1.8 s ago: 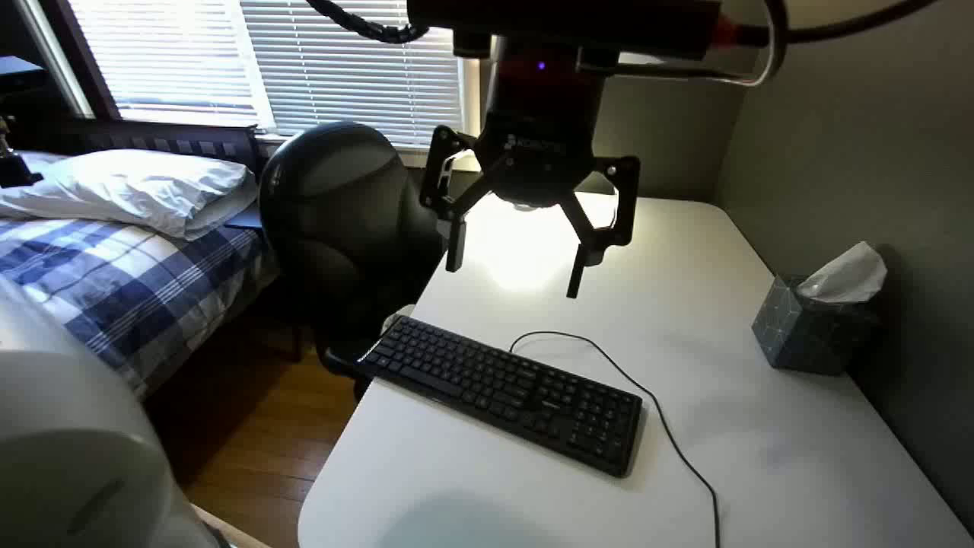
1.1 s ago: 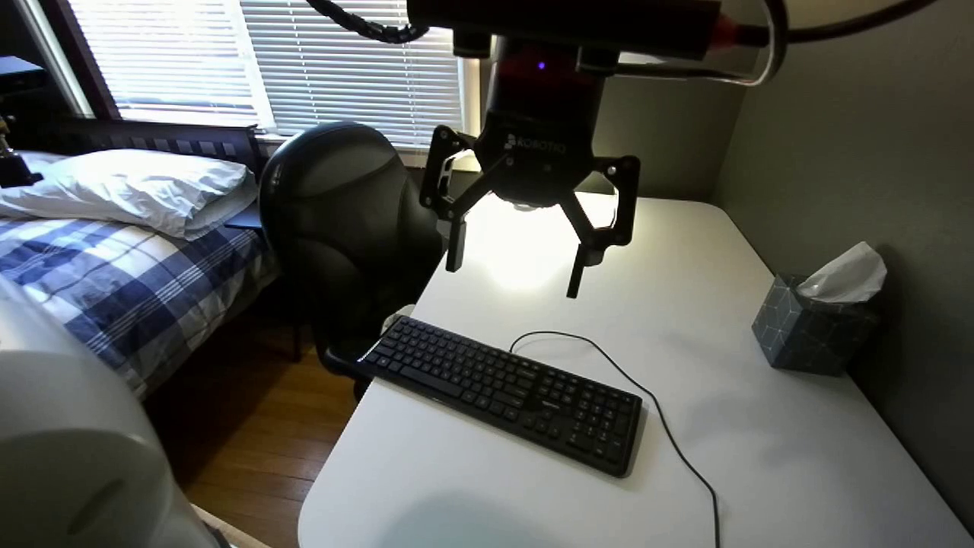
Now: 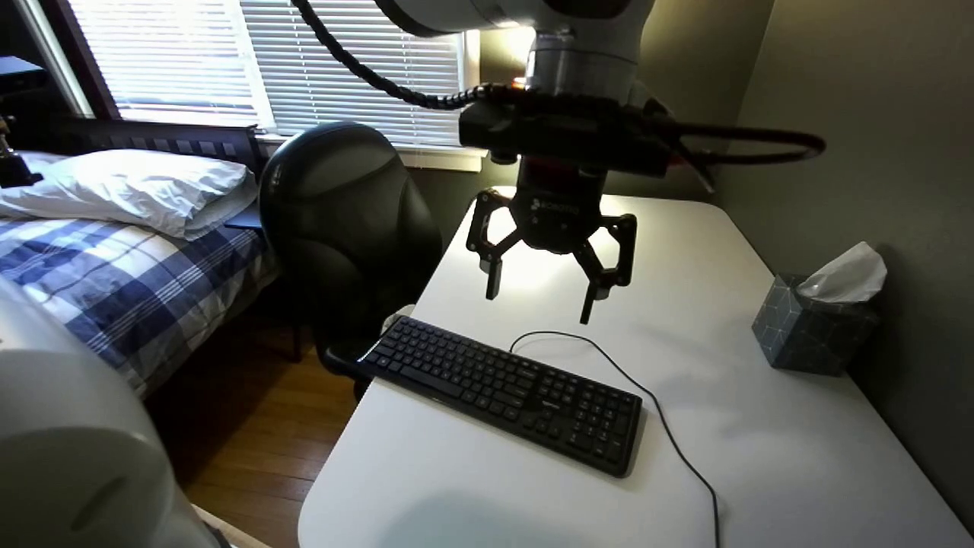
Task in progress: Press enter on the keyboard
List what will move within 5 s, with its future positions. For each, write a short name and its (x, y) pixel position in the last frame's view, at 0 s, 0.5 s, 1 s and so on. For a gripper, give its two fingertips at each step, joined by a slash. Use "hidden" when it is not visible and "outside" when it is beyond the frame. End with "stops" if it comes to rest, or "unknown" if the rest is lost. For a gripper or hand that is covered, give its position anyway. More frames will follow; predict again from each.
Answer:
gripper: (584, 320)/(498, 300) (576, 350)/(502, 324) (581, 369)/(513, 340) (581, 383)/(517, 352) (585, 397)/(522, 365) (592, 406)/(530, 372) (592, 411)/(531, 377) (590, 410)/(530, 378) (577, 414)/(538, 393) (563, 410)/(560, 408) (568, 408)/(567, 408)

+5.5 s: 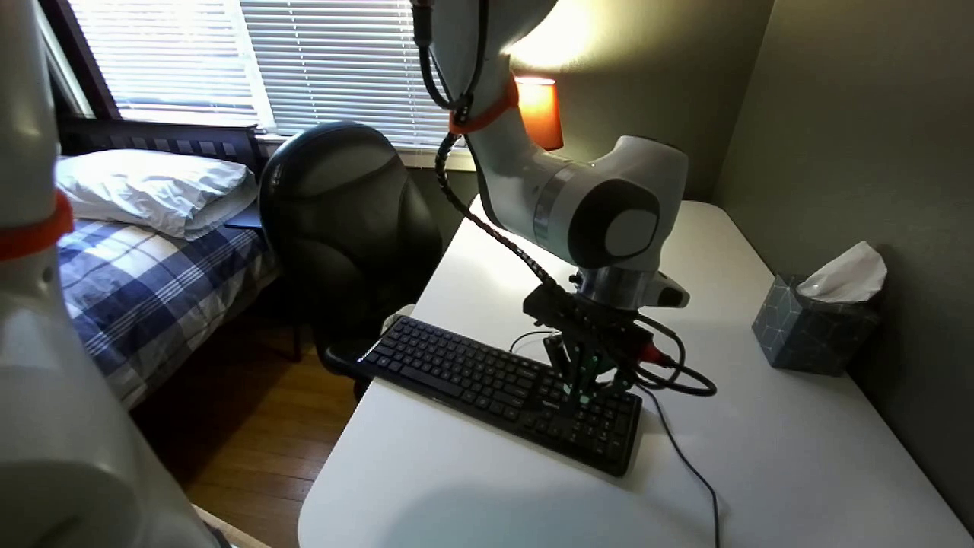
gripper: (573, 411)/(573, 411) (576, 413)/(576, 413) (577, 413)/(577, 412) (578, 412)/(578, 412) (580, 414)/(580, 413) (580, 414)/(580, 413) (580, 414)/(580, 413) (581, 413)/(580, 413) (587, 407)/(583, 405) (602, 412)/(569, 390) (606, 408)/(553, 375)

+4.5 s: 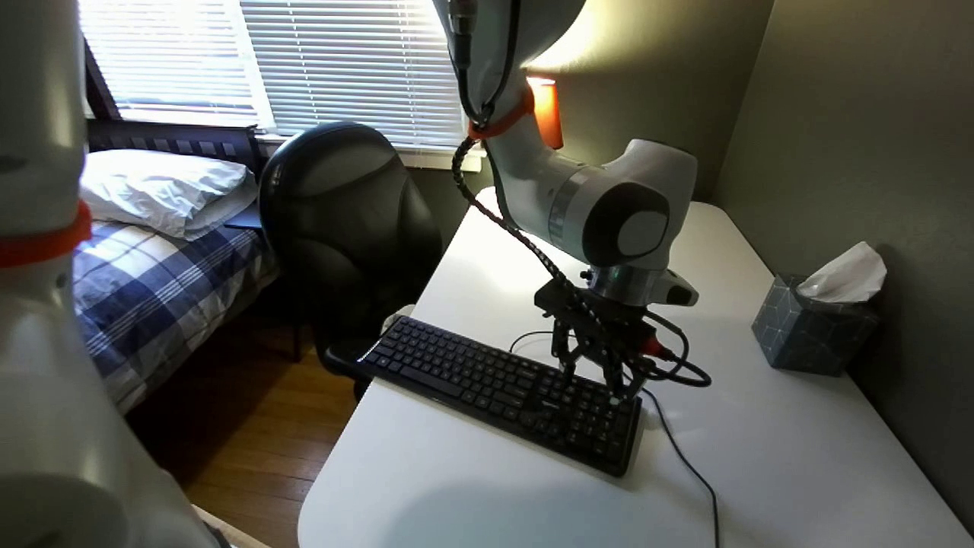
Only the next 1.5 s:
gripper: (603, 412)/(567, 389) (606, 408)/(553, 374) (607, 396)/(553, 362) (612, 382)/(555, 348)

